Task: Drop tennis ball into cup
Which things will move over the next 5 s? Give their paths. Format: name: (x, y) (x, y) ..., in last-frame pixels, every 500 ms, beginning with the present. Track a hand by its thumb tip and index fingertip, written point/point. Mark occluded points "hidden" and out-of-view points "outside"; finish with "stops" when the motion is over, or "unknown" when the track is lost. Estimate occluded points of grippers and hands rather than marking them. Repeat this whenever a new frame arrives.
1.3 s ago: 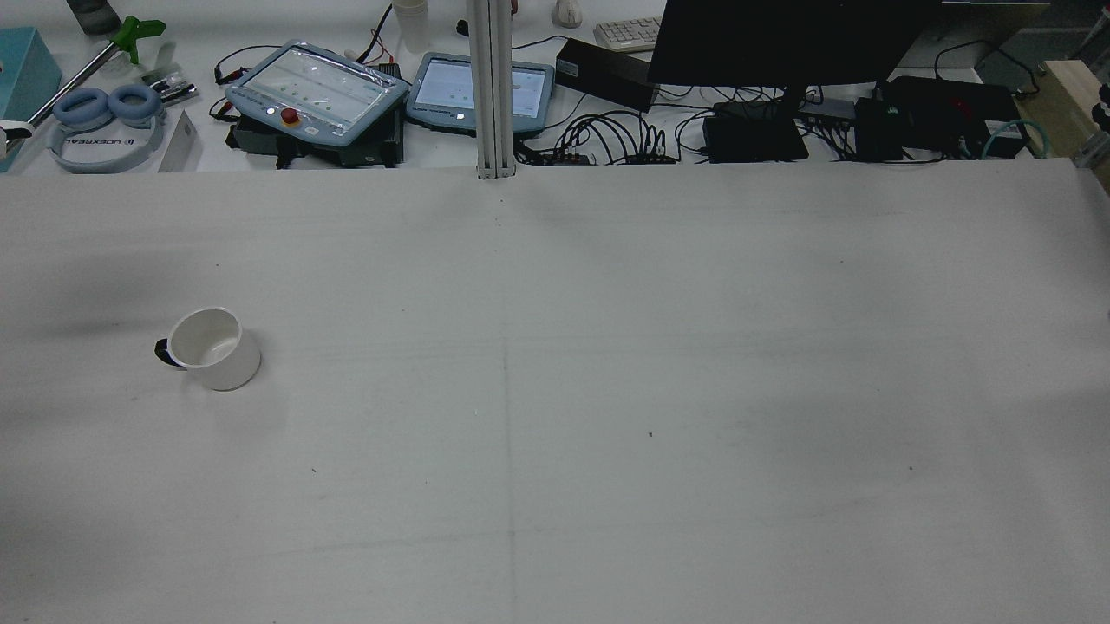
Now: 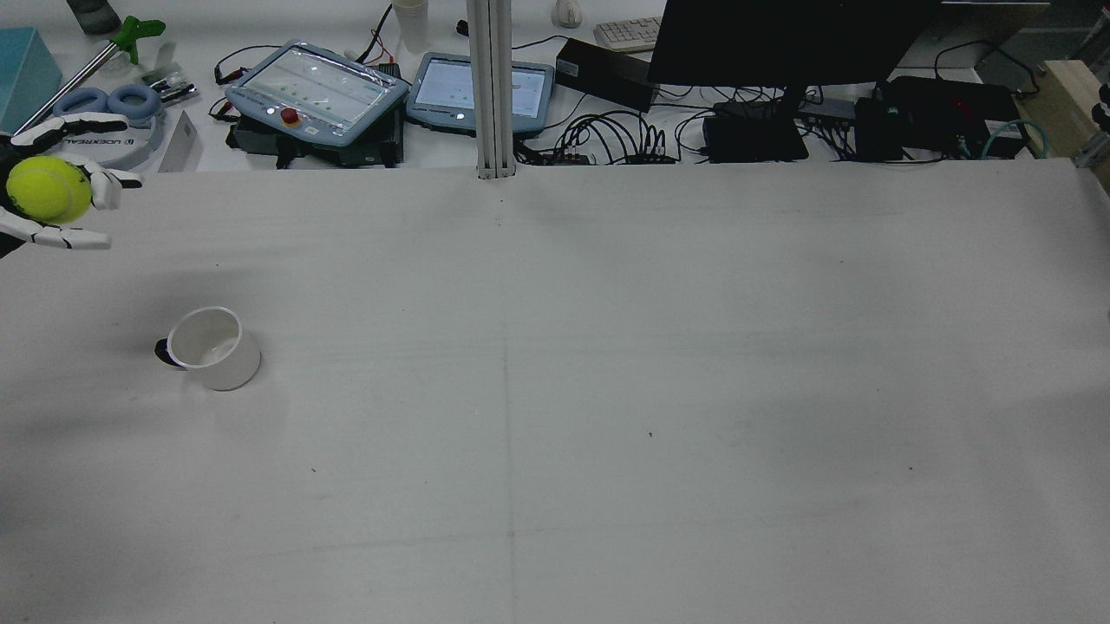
yellow-green tennis ball: (49, 189) (111, 219) (161, 253) (208, 279) (228, 280) (213, 288) (198, 302) (210, 322) (210, 359) stops
black and white robot hand: (108, 241)/(125, 123) (161, 275)/(184, 155) (206, 306)/(231, 192) (248, 330)/(274, 221) (266, 329)/(290, 225) (250, 336)/(274, 233) (233, 346)/(256, 240) (229, 345)/(252, 227) (209, 315)/(228, 198) (104, 203)/(118, 64) (24, 154)/(33, 19)

